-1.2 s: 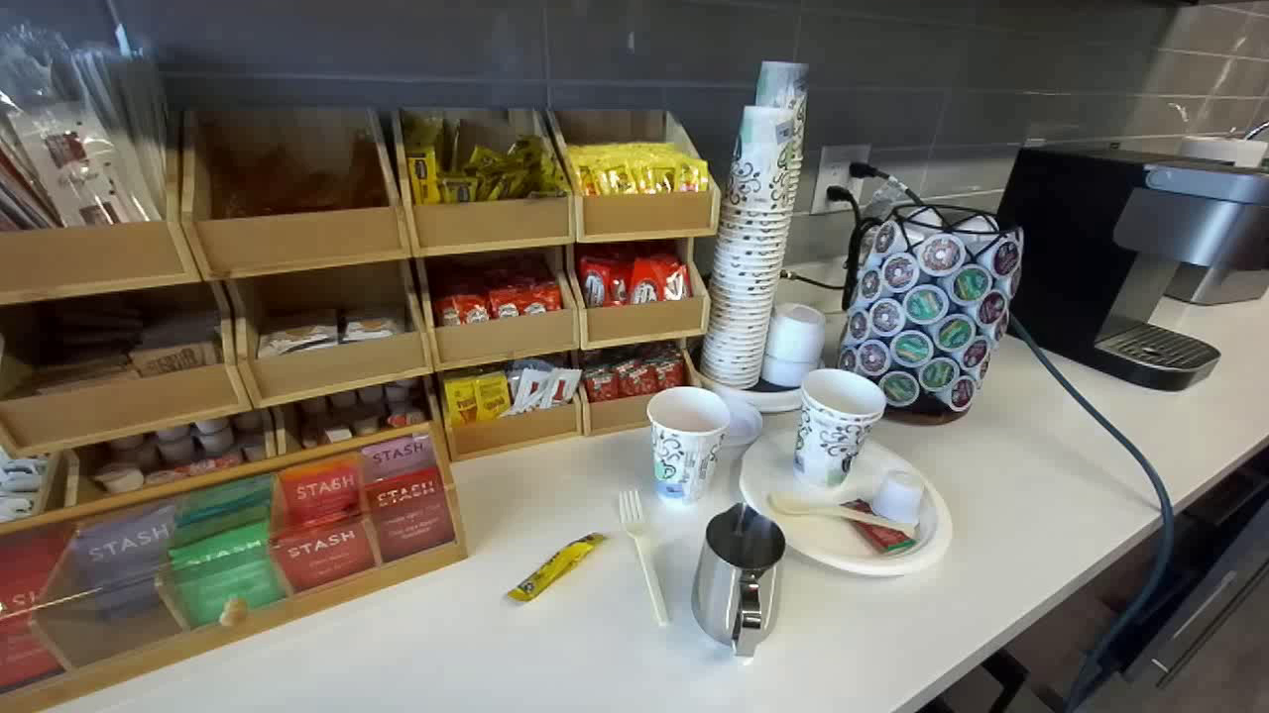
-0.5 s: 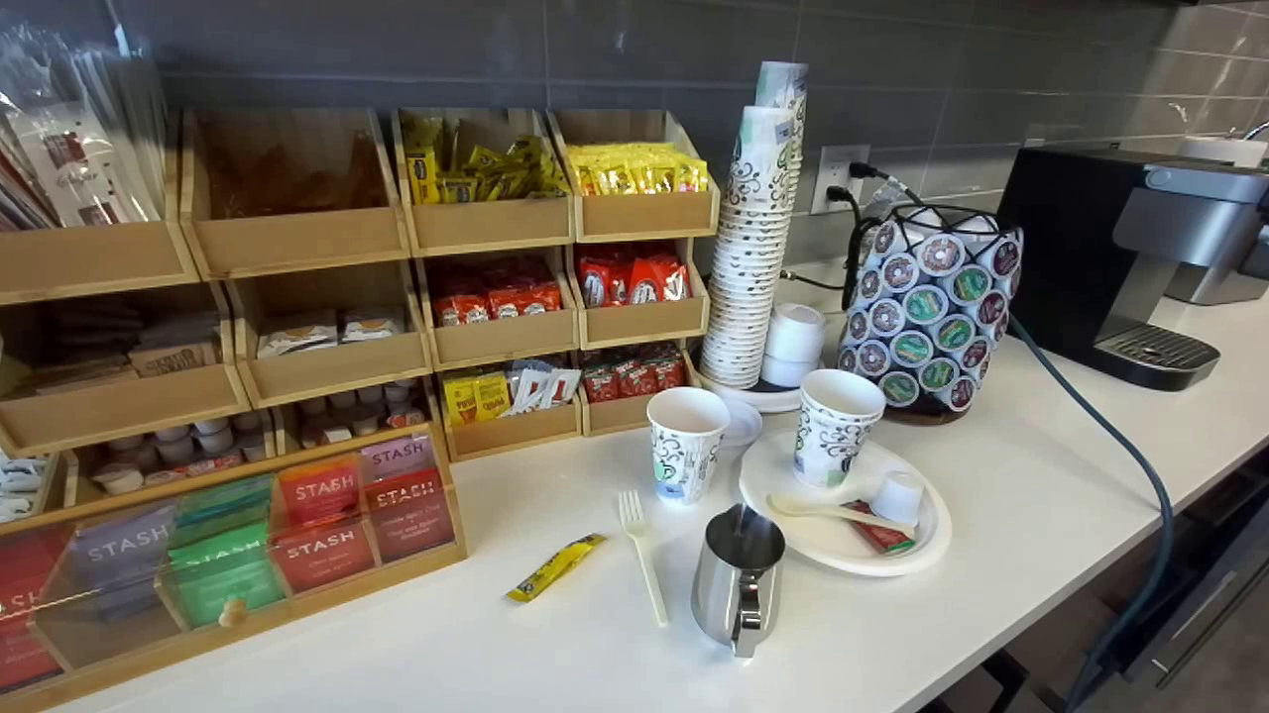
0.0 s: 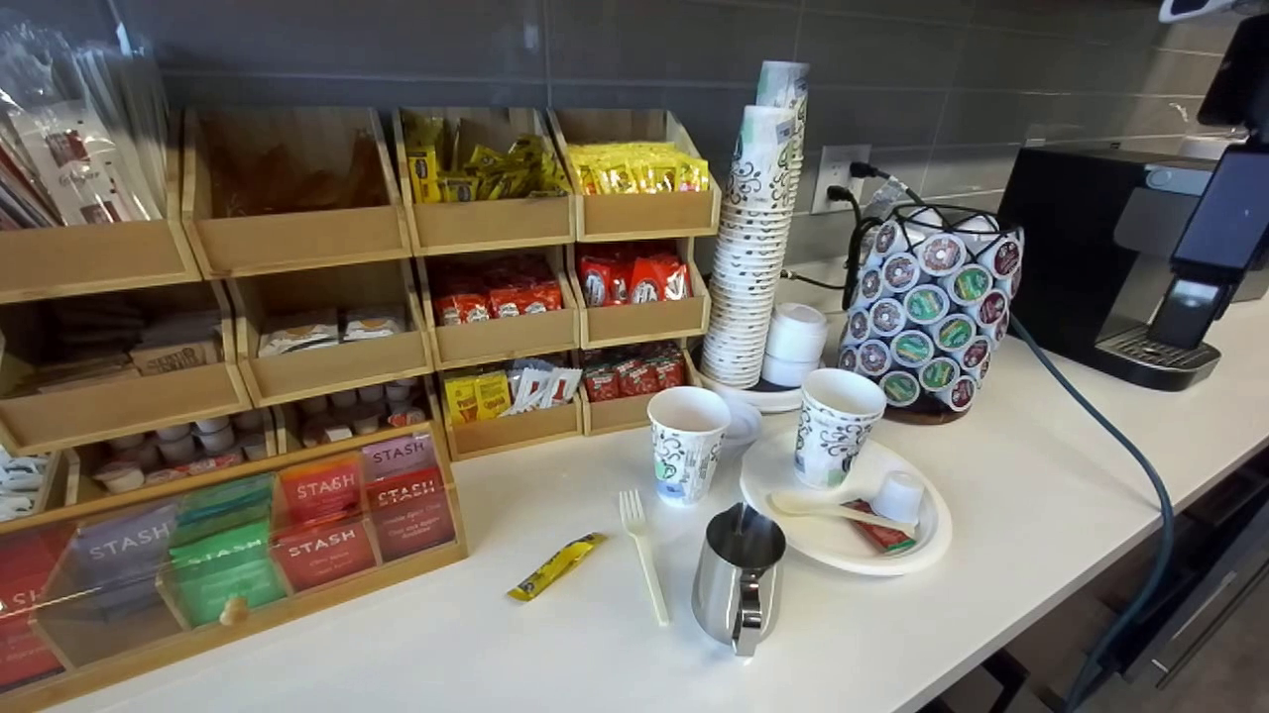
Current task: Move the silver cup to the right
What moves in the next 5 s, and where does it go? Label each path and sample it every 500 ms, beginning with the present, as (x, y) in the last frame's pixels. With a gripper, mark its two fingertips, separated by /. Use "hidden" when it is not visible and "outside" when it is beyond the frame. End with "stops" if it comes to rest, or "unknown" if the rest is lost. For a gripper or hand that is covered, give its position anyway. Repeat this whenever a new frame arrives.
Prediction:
silver metal cup: (738, 578) (738, 578) (738, 578) (738, 578) (738, 578) (738, 578) (738, 578) (773, 556) (854, 513) (1028, 468) (1048, 450)
gripper: (1194, 318)/(1171, 348) (1190, 345)/(1180, 401) (1176, 430)/(1098, 471) (977, 529)/(842, 520) (867, 533)/(758, 513) (864, 541)/(757, 529) (828, 550)/(776, 545) (791, 560)/(787, 560) (911, 479)/(906, 479) (1081, 439)/(1077, 439) (1094, 421)/(1091, 421)

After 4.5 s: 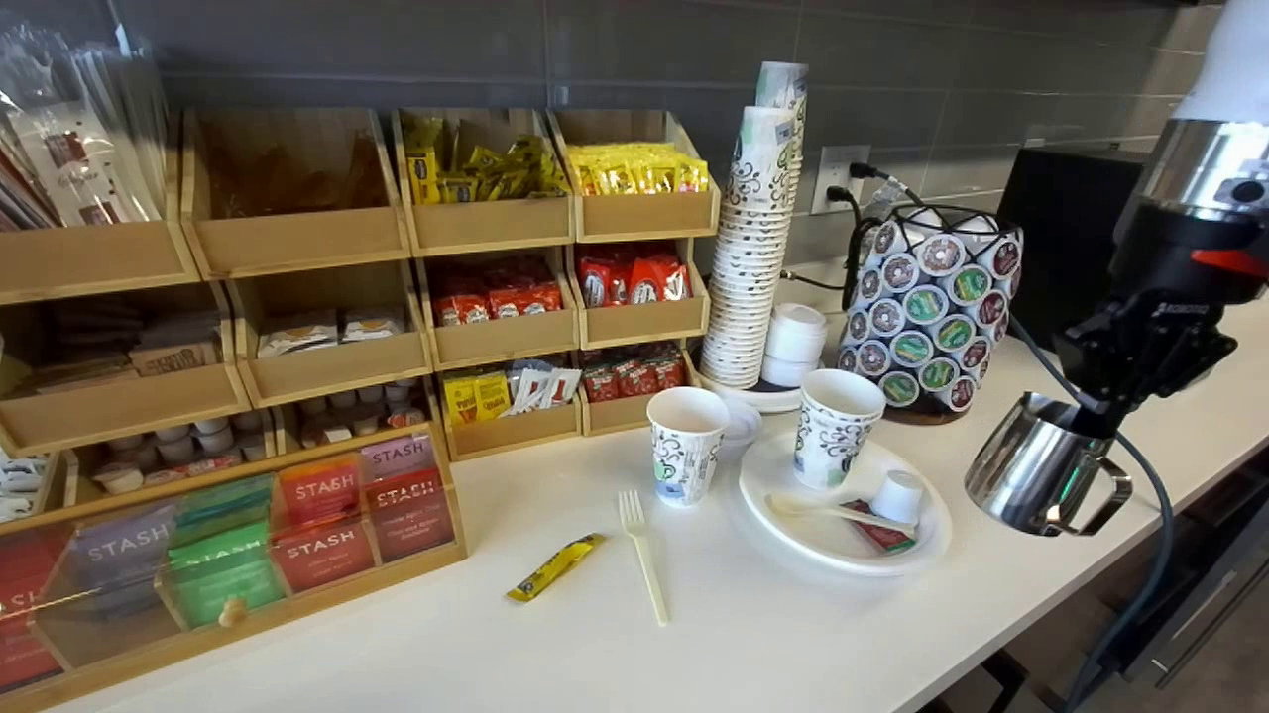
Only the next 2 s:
silver metal cup: (1039, 465) (1048, 449) (1033, 453) (1016, 458) (1005, 461)
gripper: (1089, 436)/(1085, 436) (1094, 419)/(1091, 419) (1080, 416)/(1078, 417) (1049, 429)/(1047, 430) (1058, 406)/(1022, 413)

